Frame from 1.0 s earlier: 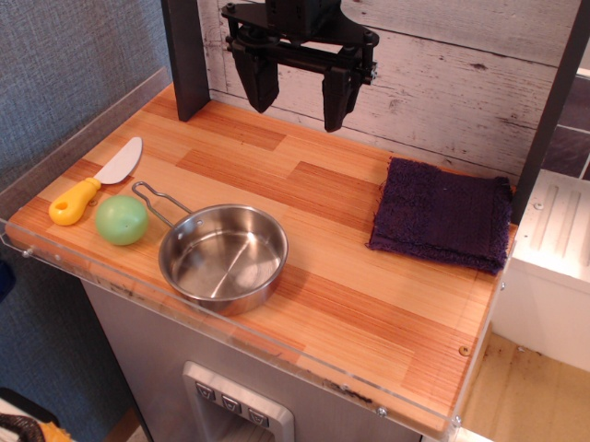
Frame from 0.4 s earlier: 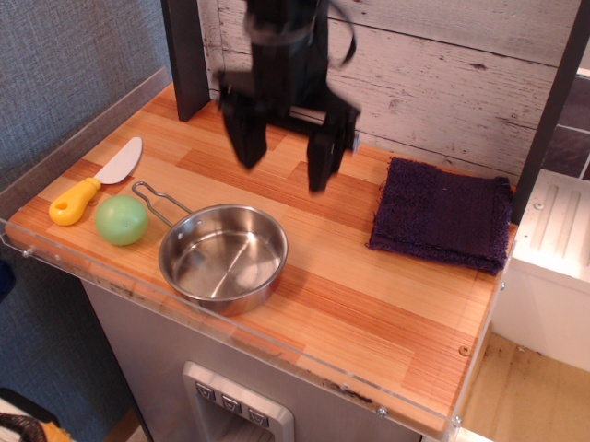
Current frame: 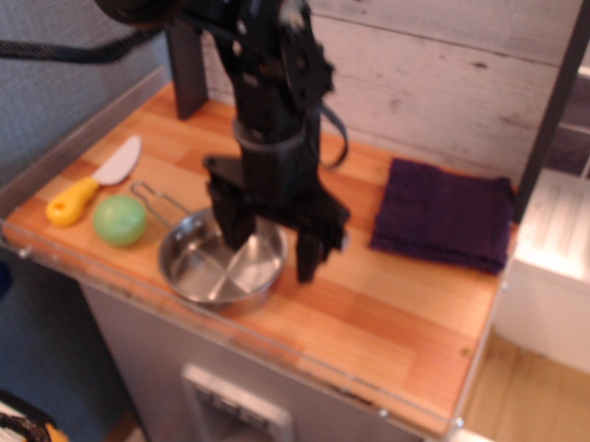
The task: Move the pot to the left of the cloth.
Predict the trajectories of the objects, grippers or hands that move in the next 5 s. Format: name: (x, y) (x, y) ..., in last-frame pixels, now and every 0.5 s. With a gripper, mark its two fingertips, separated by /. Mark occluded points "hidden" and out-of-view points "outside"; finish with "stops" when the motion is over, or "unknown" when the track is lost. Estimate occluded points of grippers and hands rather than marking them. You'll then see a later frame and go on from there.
small steel pot: (221, 257) (221, 257) (228, 256) (244, 255) (251, 205) (235, 140) (236, 148) (264, 148) (276, 149) stops
black robot gripper: (236, 248)/(304, 282) (247, 279)/(310, 309) (264, 286)/(302, 308) (281, 285)/(298, 298) (287, 214)/(301, 222) (275, 142)/(289, 149) (276, 152)/(289, 158) (306, 159)/(319, 165) (304, 114)/(350, 122) (276, 117)/(335, 128) (259, 119)/(326, 132)

